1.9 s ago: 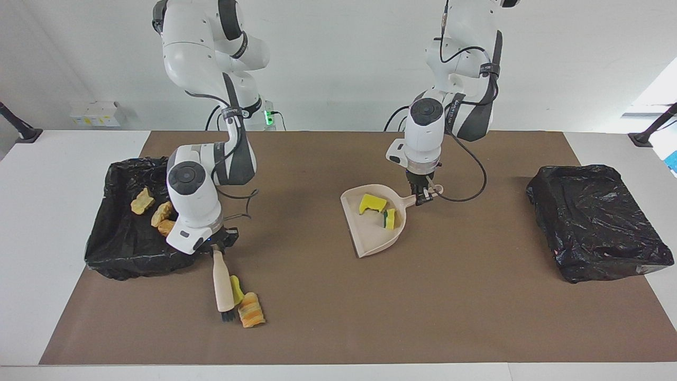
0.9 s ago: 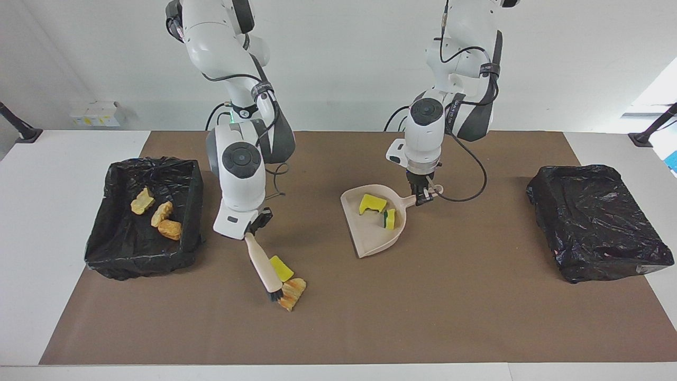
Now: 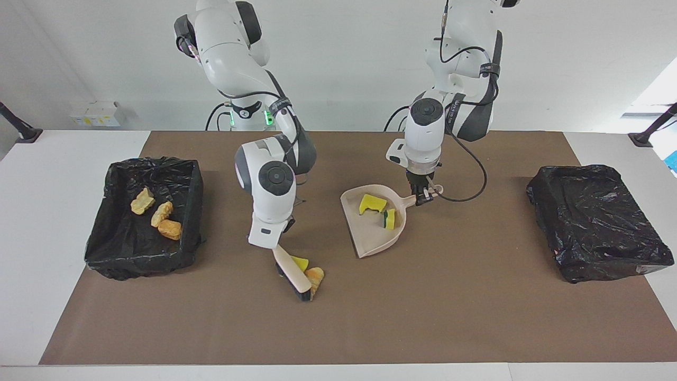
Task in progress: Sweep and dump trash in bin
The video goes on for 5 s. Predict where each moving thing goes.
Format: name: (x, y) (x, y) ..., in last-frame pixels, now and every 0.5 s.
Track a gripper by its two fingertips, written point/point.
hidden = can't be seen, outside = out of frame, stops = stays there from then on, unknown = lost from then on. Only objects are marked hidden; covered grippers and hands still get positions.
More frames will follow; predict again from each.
beige hand brush: (291, 271) (336, 235) (354, 203) (351, 193) (307, 224) (318, 232) (345, 216) (361, 190) (346, 200) (326, 219) (356, 205)
striped bread roll: (313, 280) (347, 257) (344, 241) (340, 250) (340, 251) (346, 249) (352, 241) (356, 233) (357, 231) (357, 230) (379, 220)
yellow-green sponge piece: (298, 265) (345, 232) (367, 205) (369, 209) (366, 212) (368, 214) (371, 215) (371, 216) (371, 215) (372, 215) (379, 210)
yellow-green sponge piece: (372, 203) (372, 203) (383, 201) (385, 205) (385, 206) (387, 207) (388, 207) (389, 207) (389, 207) (388, 207) (394, 205)
yellow-green sponge piece: (389, 218) (389, 218) (390, 220) (391, 224) (393, 225) (396, 226) stops
robot's right gripper: (265, 244)/(273, 240) (315, 210)/(322, 207) (338, 176)/(346, 173) (341, 164)/(349, 162) (299, 194)/(307, 192) (295, 211)/(302, 208) (325, 193)/(332, 189) (350, 165)/(358, 162) (333, 165)/(341, 163) (313, 194)/(320, 192) (336, 182)/(343, 179)

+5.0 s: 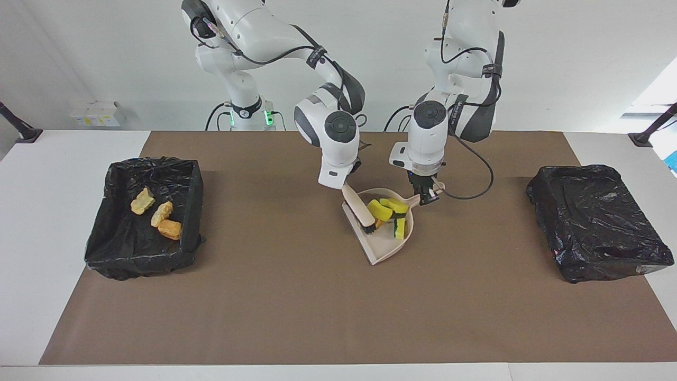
beige hand brush: (357, 205) (335, 195) (323, 181) (341, 161) (363, 154) stops
beige dustpan: (380, 222) (380, 222) (394, 219) (455, 212) (540, 205) (613, 193) (637, 192) (647, 193) (654, 184) (643, 176) (568, 196)
striped bread roll: (379, 220) (384, 218) (401, 215) (459, 207) (531, 198) (605, 185) (627, 187) (622, 196) (602, 202) stops
yellow-green sponge piece: (379, 210) (376, 211) (388, 209) (442, 204) (509, 203) (583, 189) (594, 193) (582, 207) stops
yellow-green sponge piece: (394, 205) (394, 205) (408, 203) (471, 196) (558, 194) (633, 181) (658, 183) (651, 190) (624, 196) (612, 192) (609, 190)
yellow-green sponge piece: (400, 228) (399, 228) (413, 226) (477, 220) (564, 214) (641, 201) (663, 204) (655, 211) (629, 218) (621, 218) (620, 217)
robot's left gripper: (418, 197)/(423, 204) (418, 197)/(423, 204) (425, 195)/(429, 202) (495, 183)/(502, 191) (586, 176)/(595, 183) (660, 161)/(670, 168) outside outside outside outside (626, 155)/(634, 165)
robot's right gripper: (336, 182)/(342, 179) (318, 178)/(325, 175) (305, 155)/(313, 154) (334, 135)/(342, 135) (358, 137)/(364, 136) (356, 141)/(368, 140) (349, 137)/(374, 136) (325, 137)/(354, 134) (284, 148)/(316, 142) (226, 161)/(262, 156) (163, 161)/(201, 162)

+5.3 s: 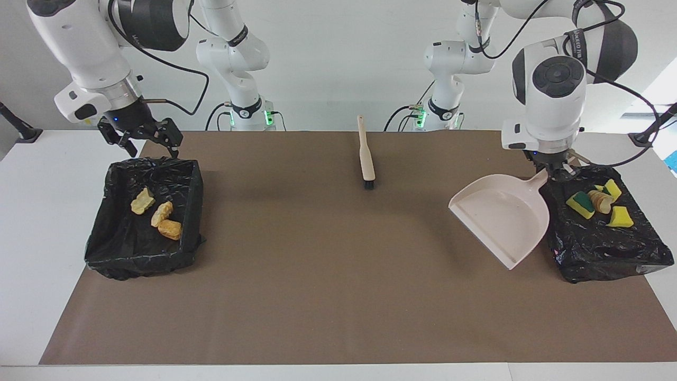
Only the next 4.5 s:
beige dustpan: (502, 216) (424, 242) (390, 252) (378, 254) stops
robot's left gripper: (541, 172)/(551, 179) (440, 192)/(450, 195) (395, 204)/(405, 206) (374, 213)/(384, 214) (372, 216)/(384, 217) (388, 202)/(419, 201) (469, 157)/(505, 157) (516, 124)/(553, 124) (526, 132)/(562, 132) (527, 130)/(564, 131)
robot's right gripper: (136, 154)/(174, 156) (140, 137)/(179, 138) stops

